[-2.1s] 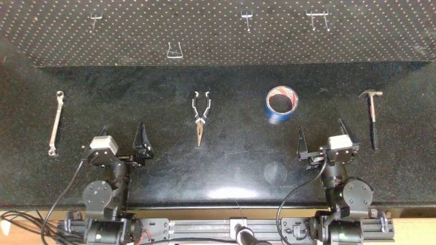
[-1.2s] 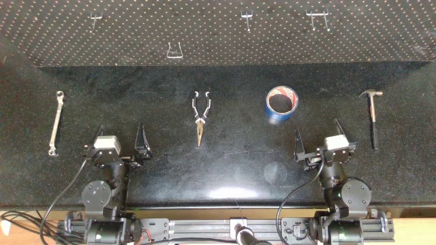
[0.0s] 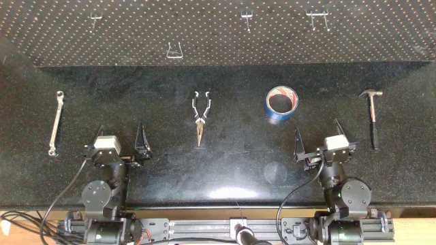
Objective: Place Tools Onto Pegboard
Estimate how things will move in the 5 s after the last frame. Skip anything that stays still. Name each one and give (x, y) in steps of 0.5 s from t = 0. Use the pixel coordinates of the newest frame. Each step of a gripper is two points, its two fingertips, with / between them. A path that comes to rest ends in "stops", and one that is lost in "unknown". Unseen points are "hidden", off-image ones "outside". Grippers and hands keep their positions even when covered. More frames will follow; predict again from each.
silver wrench: (56, 123) (56, 123) (56, 123) (56, 123) (56, 123) (56, 123) (56, 123) (56, 123) (56, 123) (52, 120) (47, 115)
left gripper: (102, 125)/(141, 122) (94, 128)/(133, 127) (56, 140)/(93, 137) (51, 135)/(82, 132) (46, 130)/(71, 128) (43, 125)/(63, 124) (49, 122)/(68, 122) (52, 120)/(68, 121) (54, 119)/(62, 119) (50, 114)/(56, 114) (44, 108)/(51, 109)

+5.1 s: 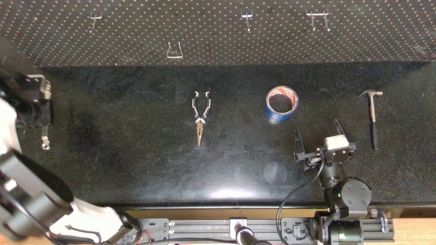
silver wrench: (46, 114) (66, 108) (87, 101) (100, 85) (97, 80) (94, 74) (95, 75) (97, 71) (98, 66) (99, 63) (100, 61)
left gripper: (43, 107)/(50, 108) (62, 102)/(69, 101) (82, 97)/(88, 95) (95, 79)/(102, 78) (92, 75)/(98, 74) (90, 70)/(96, 68) (90, 70)/(97, 69) (92, 67)/(98, 65) (93, 63)/(99, 61) (94, 60)/(101, 59) (96, 58)/(102, 56)

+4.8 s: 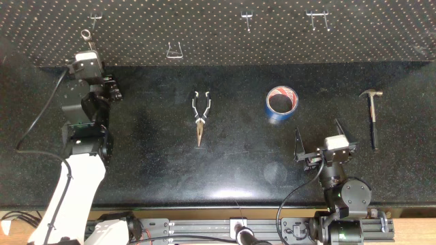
silver wrench: (99, 61) (103, 61) (104, 58) (107, 54) (109, 50) (107, 43) (108, 39) stops
left gripper: (95, 58)/(101, 56) (99, 58)/(105, 56) (100, 55)/(106, 54) (103, 52)/(109, 50) (105, 48)/(111, 47) (103, 58)/(129, 63) (128, 86)/(161, 94) (183, 113)/(216, 111) (189, 112)/(219, 112) (190, 109)/(215, 109) (191, 109)/(216, 109)

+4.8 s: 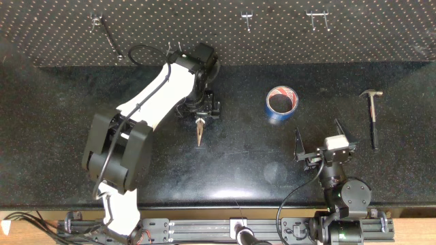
left gripper: (191, 110)/(216, 110) (192, 108)/(217, 108) (193, 107)/(213, 107) (195, 107)/(209, 107) (195, 106)/(208, 106) (195, 101)/(209, 101) (196, 97)/(211, 97) (193, 101)/(211, 100) (191, 113)/(221, 109) (191, 114)/(219, 111) (192, 114)/(217, 112)

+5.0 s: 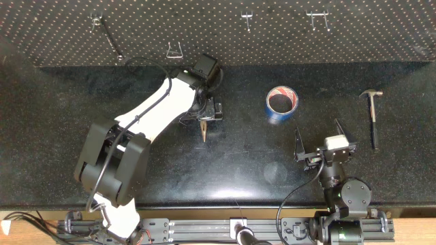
black and white pliers: (202, 112) (200, 112) (200, 110) (194, 98) (187, 71) (175, 41) (168, 33) stops
left gripper: (192, 114)/(217, 112) (195, 113)/(204, 112) (195, 111)/(204, 111) (189, 100)/(199, 99) (182, 73)/(193, 73) (170, 45)/(180, 44) (163, 37)/(173, 37) stops

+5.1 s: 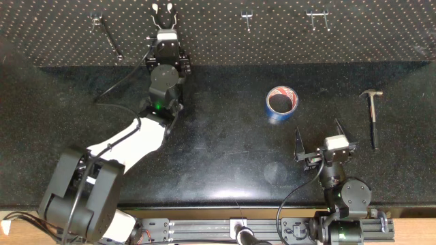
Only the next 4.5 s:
black and white pliers: (168, 32) (170, 35) (170, 36) (171, 42) (173, 47) (176, 53) stops
left gripper: (163, 37)/(173, 36) (165, 39)/(175, 38) (165, 40)/(175, 39) (166, 45)/(176, 44) (160, 47)/(181, 47) (153, 49)/(185, 50) (111, 98)/(151, 99) (109, 121)/(148, 120) (110, 124)/(149, 123) (110, 124)/(149, 124)

